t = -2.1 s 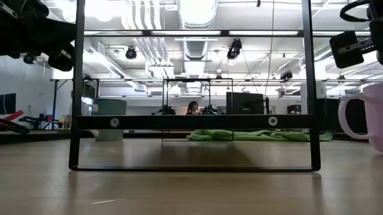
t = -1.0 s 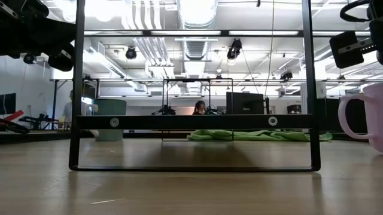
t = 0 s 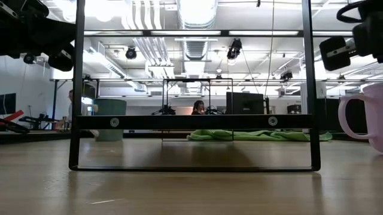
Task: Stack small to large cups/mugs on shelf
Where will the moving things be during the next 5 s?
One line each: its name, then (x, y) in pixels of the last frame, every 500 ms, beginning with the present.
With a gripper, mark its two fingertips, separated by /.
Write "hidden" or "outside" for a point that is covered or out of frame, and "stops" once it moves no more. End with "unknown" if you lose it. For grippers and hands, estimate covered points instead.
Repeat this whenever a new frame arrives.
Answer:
robot's left gripper: (82, 33)/(82, 33) (87, 35)/(87, 35) outside outside outside outside outside outside outside stops
robot's right gripper: (377, 16)/(376, 16) (362, 10)/(362, 10) outside outside outside outside outside outside outside/(331, 4) (382, 44)/(381, 49) outside

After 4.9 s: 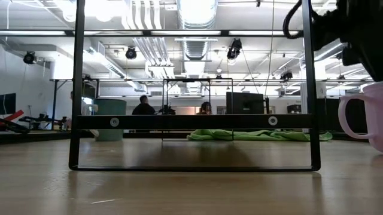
light pink mug: (378, 118) (346, 97) (314, 76) (278, 58) (228, 53) (205, 76) (197, 97) (200, 100) stops
robot's right gripper: outside/(382, 80) outside outside (273, 40)/(273, 40) (234, 47)/(234, 47) (216, 79)/(216, 79) (203, 91)/(203, 91) (207, 94)/(207, 94) stops

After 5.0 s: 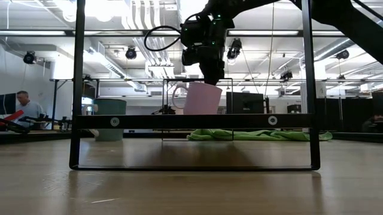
light pink mug: (200, 100) (205, 99) (213, 100) (207, 102) (189, 101) (183, 99) (180, 97) (185, 99) (192, 97) (194, 97) (199, 97)
robot's right gripper: (207, 94)/(207, 94) (205, 92)/(205, 92) (219, 93)/(219, 93) (211, 92)/(211, 92) (205, 91)/(205, 91) (193, 89)/(194, 89) (194, 89)/(195, 89) (200, 90)/(200, 90) (205, 89)/(205, 89) stops

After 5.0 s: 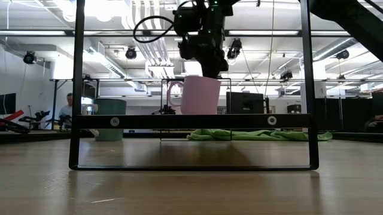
robot's right gripper: (207, 88)/(207, 88) (207, 88)/(207, 88) (204, 87)/(205, 88) (186, 84)/(187, 85) (187, 84)/(190, 85) (170, 43)/(172, 47) outside outside outside outside outside

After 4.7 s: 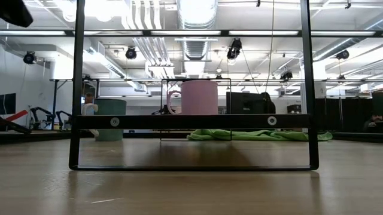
tall salmon-pink cup: hidden hidden hidden hidden (108, 48) (172, 62) (194, 71) (192, 76) (190, 80) (195, 81) (197, 83)
robot's left gripper: outside outside outside (3, 27)/(3, 27) (121, 32)/(121, 32) (171, 54)/(171, 54) (190, 56)/(190, 56) (187, 62)/(187, 62) (183, 68)/(183, 68) (189, 71)/(190, 69) (185, 63)/(186, 59)

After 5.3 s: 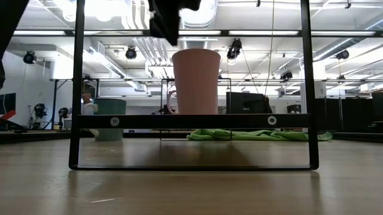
teal mug with white handle: (108, 119) (108, 119) (108, 119) (108, 119) (108, 119) (108, 119) (110, 119) (106, 117) (99, 105) (101, 67) (121, 46)
robot's left gripper: (177, 43)/(178, 38) (139, 45)/(142, 43) (121, 78)/(125, 78) (131, 94)/(135, 93) (127, 95)/(132, 94) (123, 101)/(127, 102) (126, 106)/(131, 106) (122, 105)/(122, 105) (110, 91)/(110, 91) (103, 42)/(103, 42) (119, 12)/(119, 12)

